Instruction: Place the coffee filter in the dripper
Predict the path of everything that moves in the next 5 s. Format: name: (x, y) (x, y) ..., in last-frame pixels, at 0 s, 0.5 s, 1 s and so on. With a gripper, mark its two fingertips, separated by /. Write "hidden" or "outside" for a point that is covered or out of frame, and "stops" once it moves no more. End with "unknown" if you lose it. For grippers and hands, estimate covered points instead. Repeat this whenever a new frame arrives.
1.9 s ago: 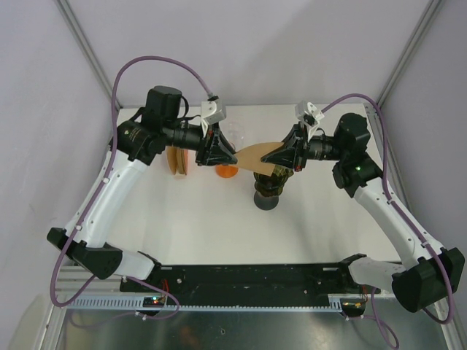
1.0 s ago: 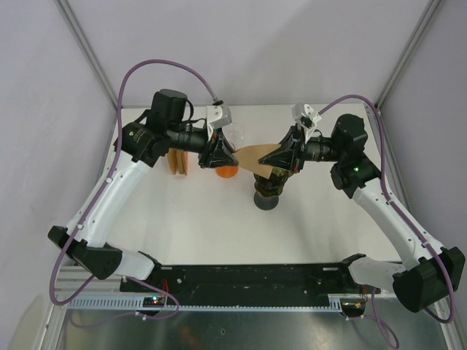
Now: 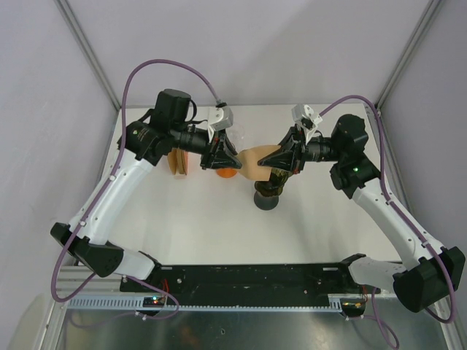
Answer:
brown paper coffee filter: (259, 162) (257, 158) (257, 159) (241, 155) (237, 167) (233, 180) (232, 186) (229, 185) (225, 182) (224, 183) (222, 186)
robot's left gripper: (242, 162)/(242, 166) (245, 166)/(244, 168) (245, 165)/(245, 165) (228, 157)/(228, 157) (217, 173)/(217, 173) (221, 179)/(221, 179) (222, 179)/(222, 179) (220, 181)/(220, 181) (218, 181)/(218, 181) (217, 179)/(217, 179) (216, 178)/(216, 178)
robot's right gripper: (258, 161)/(258, 161) (257, 157)/(257, 157) (256, 159)/(256, 159) (272, 162)/(277, 142) (242, 165)/(252, 145) (226, 189)/(232, 167) (221, 184)/(224, 173) (222, 178)/(225, 170) (220, 179)/(222, 171) (223, 175)/(230, 166) (217, 186)/(224, 172)

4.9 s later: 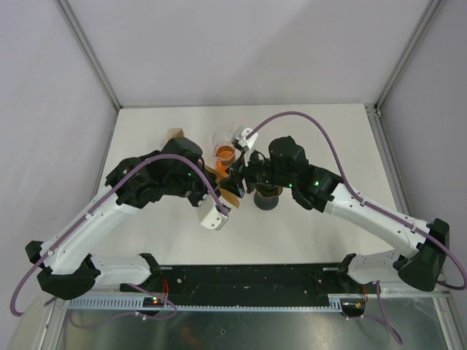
brown paper coffee filter: (223, 186) (221, 184) (220, 181) (221, 181) (233, 153) (242, 128) (237, 123) (232, 120) (223, 129) stops
robot's left gripper: (216, 178)/(216, 178) (214, 177)/(214, 177) (213, 178)/(213, 178) (215, 189)/(215, 189) (221, 154)/(216, 183) (182, 110)/(205, 120) (208, 117)/(228, 123) (213, 122)/(232, 127) (218, 122)/(224, 123) (222, 126)/(222, 126) (225, 128)/(225, 128)
robot's right gripper: (217, 184)/(224, 172) (218, 185)/(229, 171) (221, 179)/(224, 176) (229, 168)/(229, 168) (245, 149)/(245, 149) (247, 125)/(247, 125) (245, 121)/(245, 121) (241, 124)/(241, 124) (237, 126)/(237, 126) (235, 124)/(237, 123) (231, 124)/(235, 122)

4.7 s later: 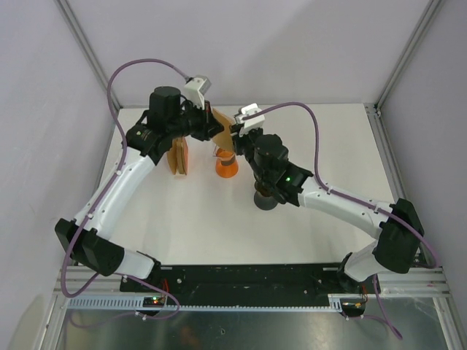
brown paper coffee filter: (223, 129) (226, 128) (228, 127) (230, 129) (231, 126) (232, 123) (240, 128) (257, 135) (267, 145) (264, 162) (268, 166)
robot's left gripper: (224, 128)/(224, 128) (221, 127)/(221, 127) (219, 126)/(219, 126) (217, 124)/(227, 130) (220, 123)/(226, 126) (222, 122)/(222, 122) (221, 121)/(221, 121) (214, 111)/(228, 125) (216, 113)/(231, 127) (218, 121)/(232, 135) (218, 122)/(232, 136)
robot's right gripper: (230, 127)/(237, 124) (237, 120)/(237, 120) (240, 121)/(240, 121) (240, 120)/(240, 120) (242, 116)/(242, 116) (245, 114)/(245, 114) (246, 116)/(246, 116) (275, 115)/(275, 115) (282, 143)/(282, 143) (274, 162)/(274, 162) (270, 164)/(279, 161)

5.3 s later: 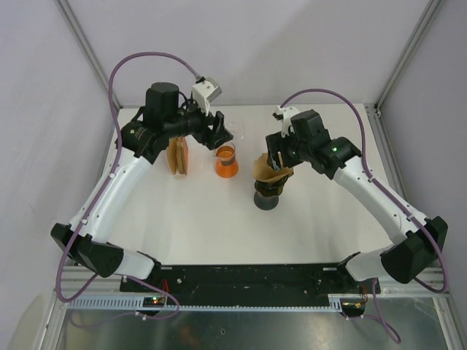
robot's left gripper: (218, 122)/(232, 136) (215, 122)/(230, 135) (200, 128)/(216, 140) (198, 125)/(215, 136) (198, 125)/(214, 137) (197, 124)/(214, 136) (195, 124)/(212, 135) stops
robot's right gripper: (269, 162)/(285, 155) (273, 152)/(275, 151) (271, 178)/(271, 178) (269, 180)/(269, 180) (269, 177)/(269, 177) (267, 171)/(268, 170) (267, 179)/(267, 179) (265, 183)/(265, 183) (265, 181)/(265, 181) (265, 171)/(265, 171) (267, 176)/(267, 176)

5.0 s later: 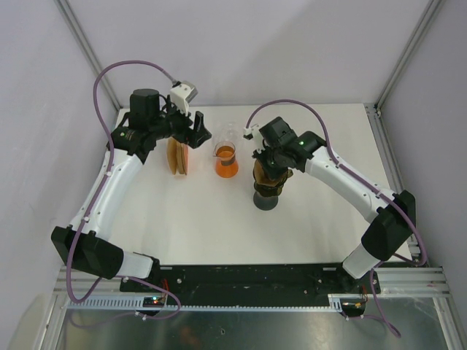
robot's left gripper: (193, 123)/(210, 134) (205, 127)/(220, 138) (228, 136)/(240, 144) (236, 141)/(248, 149) (249, 149)/(259, 157) (253, 154)/(258, 157) (253, 160)/(258, 163) (252, 159)/(258, 163) (251, 157)/(259, 164) (251, 153)/(260, 161) (249, 158)/(258, 165)
robot's right gripper: (267, 176)/(267, 176) (266, 176)/(266, 176) (264, 171)/(269, 167) (261, 165)/(271, 157) (281, 166)/(296, 162) (283, 164)/(285, 164) (284, 167)/(285, 167) (281, 168)/(287, 166) (277, 166)/(288, 162) (277, 166)/(289, 162) (277, 174)/(288, 169)

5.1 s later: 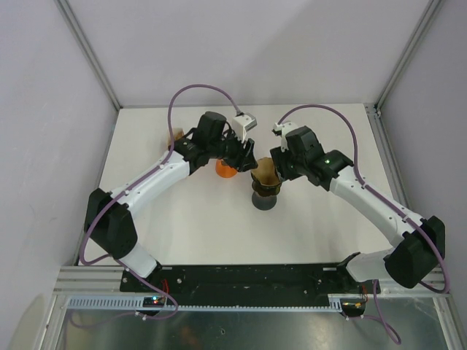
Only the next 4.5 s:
clear glass dripper: hidden hidden hidden hidden (231, 134) (231, 134) (231, 134) (233, 134) (226, 126) (215, 97)
robot's left gripper: (249, 158)/(257, 166) (249, 156)/(257, 164) (249, 156)/(258, 166) (248, 148)/(261, 162) (235, 131)/(249, 144) (211, 107)/(228, 113) (212, 126)/(227, 131) (224, 132)/(224, 132) (219, 125)/(219, 125) (206, 87)/(206, 87)
robot's right gripper: (276, 173)/(288, 168) (276, 171)/(288, 167) (273, 170)/(286, 164) (270, 169)/(287, 160) (270, 158)/(288, 149) (291, 143)/(312, 136) (295, 144)/(316, 138) (294, 150)/(315, 144) (295, 152)/(315, 146) (294, 134)/(315, 129)

